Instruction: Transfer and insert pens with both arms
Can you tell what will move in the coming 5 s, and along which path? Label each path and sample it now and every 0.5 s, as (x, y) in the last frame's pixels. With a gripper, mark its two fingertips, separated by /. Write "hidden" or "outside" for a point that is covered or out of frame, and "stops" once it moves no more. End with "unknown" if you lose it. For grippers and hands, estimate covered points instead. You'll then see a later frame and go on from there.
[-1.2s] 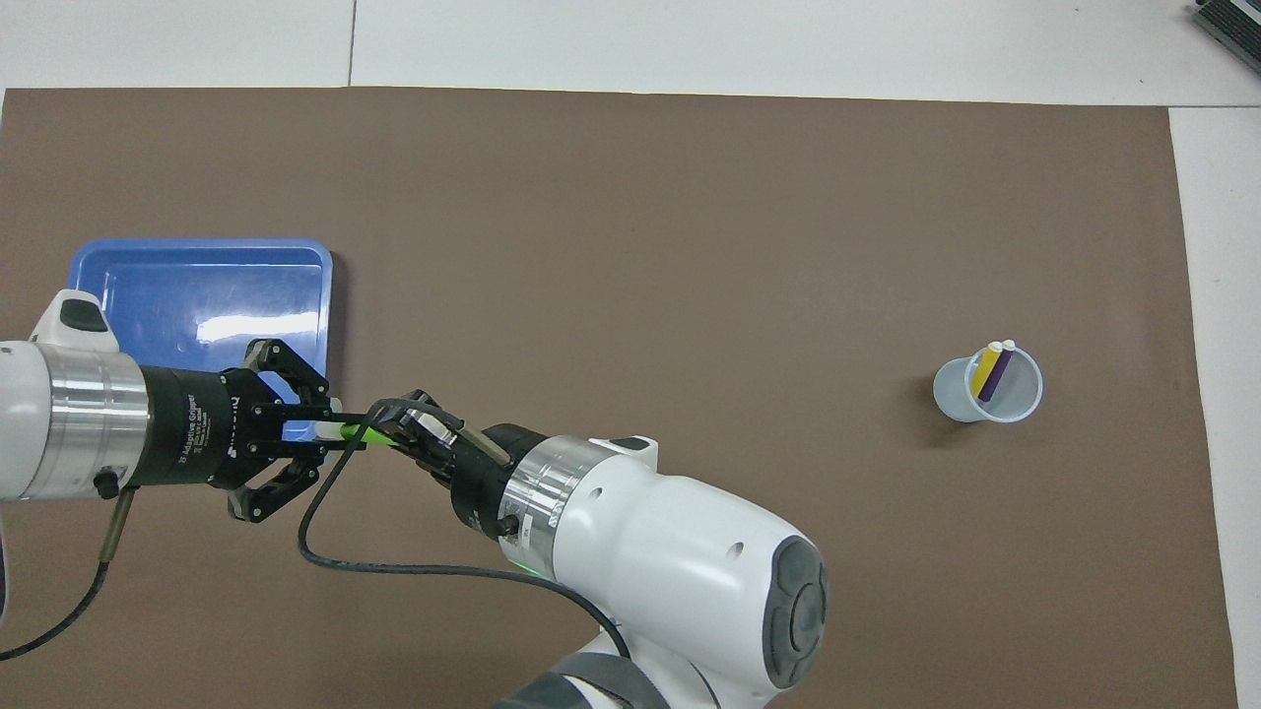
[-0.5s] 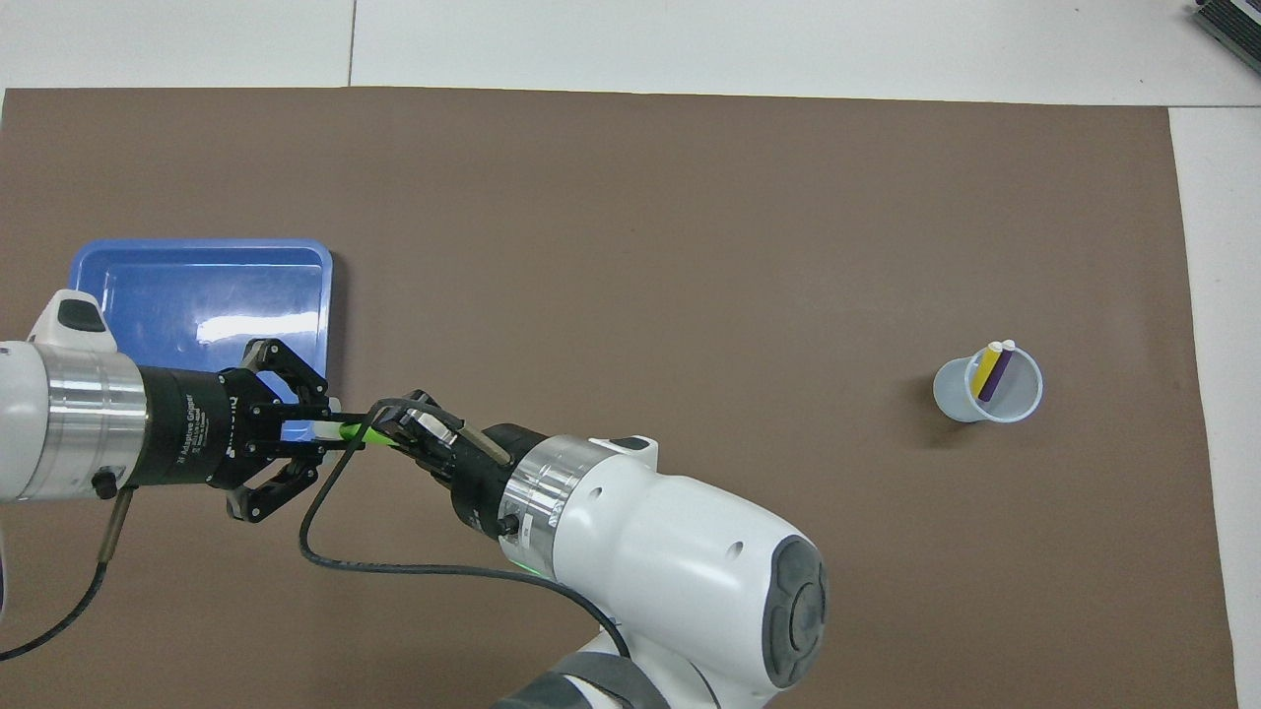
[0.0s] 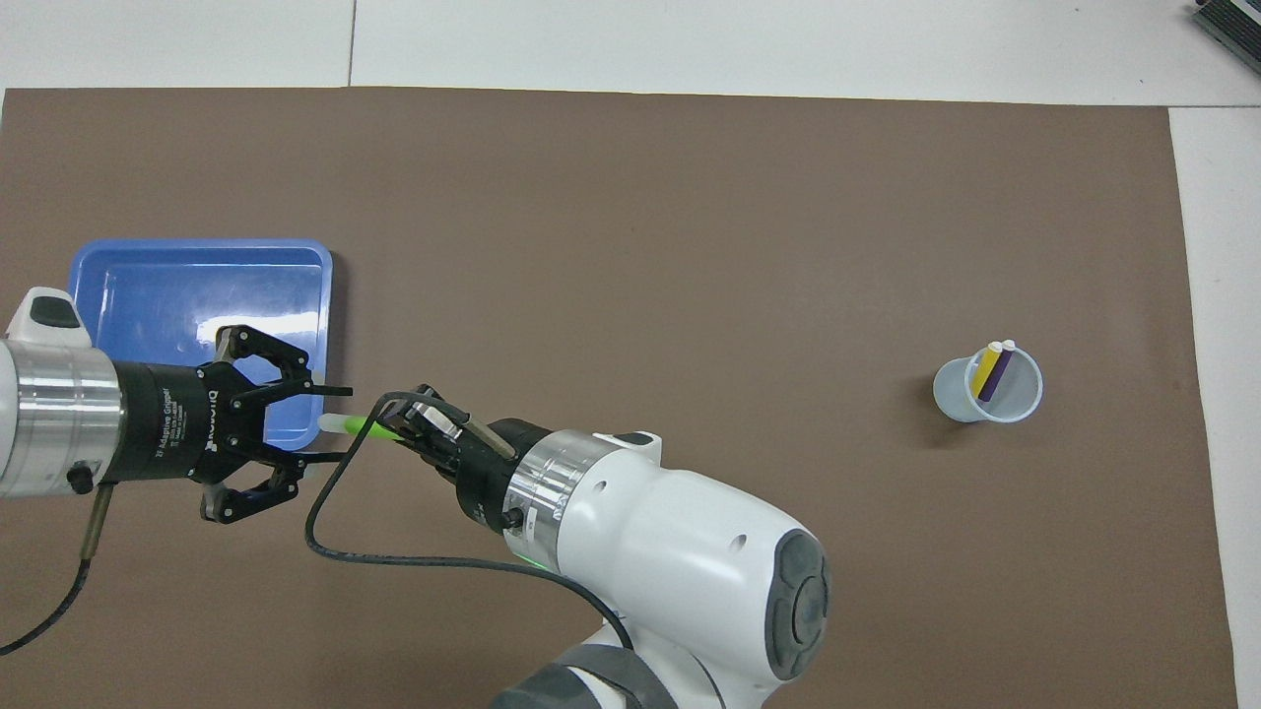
green pen: (374, 431) (476, 421) (692, 405) (853, 408) hidden hidden (985, 380) (979, 386) stops
robot's left gripper: (342, 392)/(338, 450) (328, 370)/(320, 467) (226, 392)/(187, 473) (153, 444)/(69, 490) (93, 436)/outside (71, 401)/outside (97, 386)/outside (69, 350)/outside (108, 333)/(1, 340) (116, 330)/(9, 334) (132, 314)/(22, 317)
robot's right gripper: (396, 428)/(383, 416) (476, 409)/(461, 400) (684, 401)/(668, 400) (952, 379)/(938, 387) (1004, 368)/(992, 378) (1012, 351)/(1001, 363) (1031, 337)/(991, 375) (1046, 316)/(986, 375) (1053, 300)/(983, 358) (1077, 338)/(990, 387) (1067, 314)/(979, 351)

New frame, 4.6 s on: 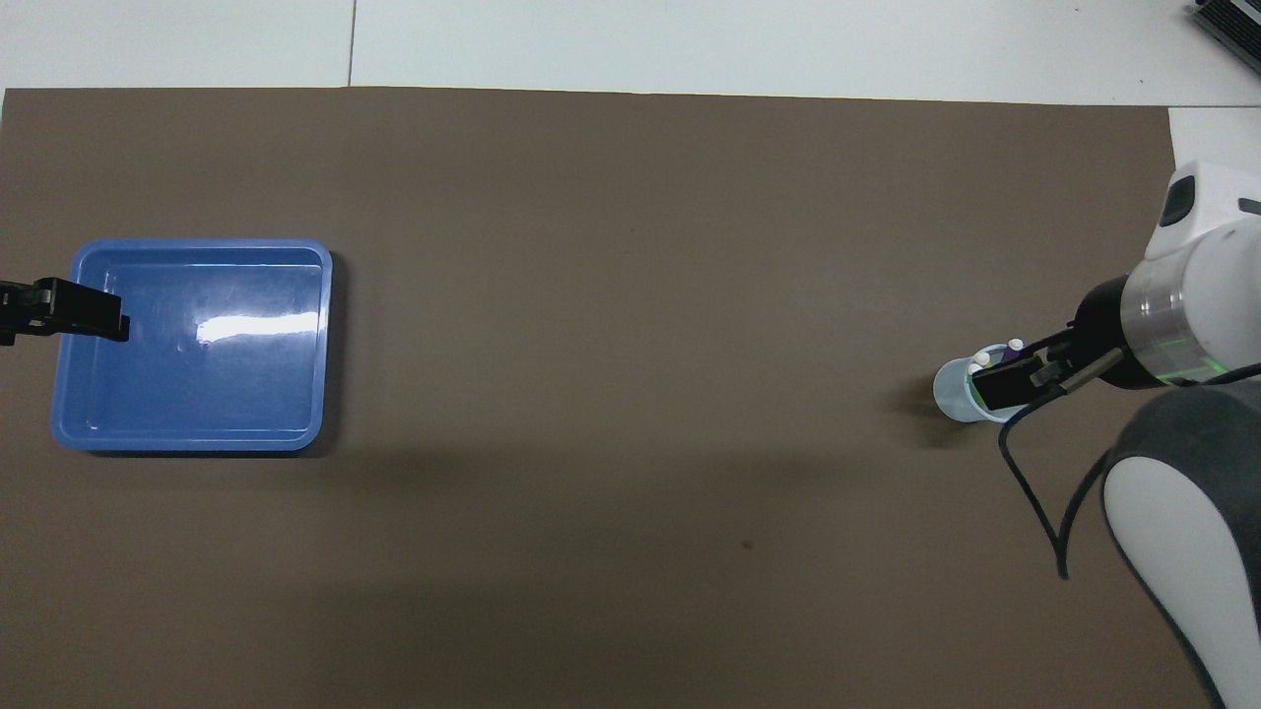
robot's left gripper: (116, 327)/(8, 332) (135, 312)/(26, 315) (161, 308)/(54, 315) (160, 308)/(53, 315) stops
robot's right gripper: (1070, 336)/(982, 382) (1066, 307)/(979, 343) (1060, 304)/(972, 341) (1061, 304)/(973, 340) (1062, 305)/(973, 339) (1070, 305)/(980, 337) (1072, 307)/(983, 338) (1102, 316)/(1005, 335) (1139, 315)/(1039, 327) (1150, 316)/(1048, 323) (1142, 320)/(1039, 320)

